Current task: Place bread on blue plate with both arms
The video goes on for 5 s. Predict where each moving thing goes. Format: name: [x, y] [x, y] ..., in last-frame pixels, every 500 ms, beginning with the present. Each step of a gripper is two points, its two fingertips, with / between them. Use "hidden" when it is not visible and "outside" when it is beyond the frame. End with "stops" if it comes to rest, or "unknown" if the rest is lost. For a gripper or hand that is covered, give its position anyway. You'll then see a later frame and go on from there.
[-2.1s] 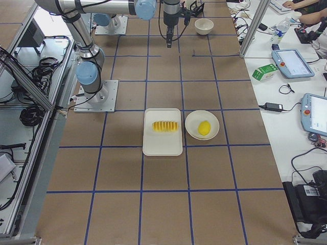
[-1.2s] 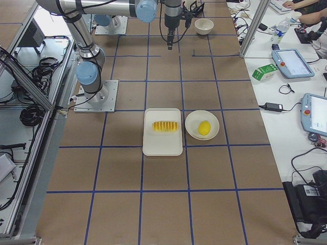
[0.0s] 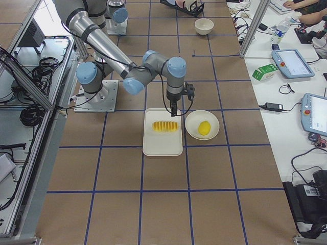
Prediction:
yellow ridged bread: [165, 126] [165, 126] [165, 126] [165, 124] [168, 116] [170, 106] [172, 91] [173, 75] [174, 64] [173, 54] [173, 44]
blue plate: [171, 1] [171, 1] [171, 1] [171, 1] hidden hidden hidden hidden hidden hidden [181, 33]
left gripper: [173, 116]/[173, 112] [170, 126]/[170, 121] [168, 132]/[168, 126] [167, 128]/[167, 123] [169, 119]/[169, 114] [171, 108]/[171, 104] [173, 92]/[173, 88] [174, 77]/[174, 73] [175, 65]/[175, 62] [174, 55]/[174, 52] [174, 45]/[174, 42]

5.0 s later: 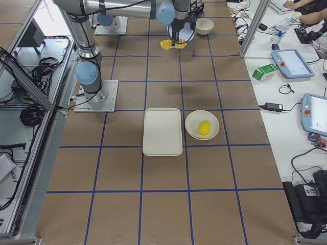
yellow ridged bread: [173, 44] [175, 44] [177, 44] [177, 45] [177, 46] [176, 47] [179, 50] [181, 52] [181, 53] stops
blue plate: [181, 33] [180, 42] [179, 52] stops
left gripper: [174, 45]/[174, 42] [176, 45]/[176, 42] [177, 45]/[177, 42] [178, 46]/[178, 43] [177, 47]/[177, 44] [177, 48]/[177, 45] [179, 49]/[179, 46] [180, 50]/[180, 46] [178, 49]/[178, 46] [175, 49]/[175, 45] [173, 48]/[173, 45]
right gripper: [182, 27]/[182, 24] [181, 36]/[181, 34] [180, 45]/[180, 43] [179, 47]/[179, 45] [179, 47]/[179, 45] [179, 46]/[179, 44] [179, 46]/[179, 44] [179, 46]/[179, 43] outside outside outside

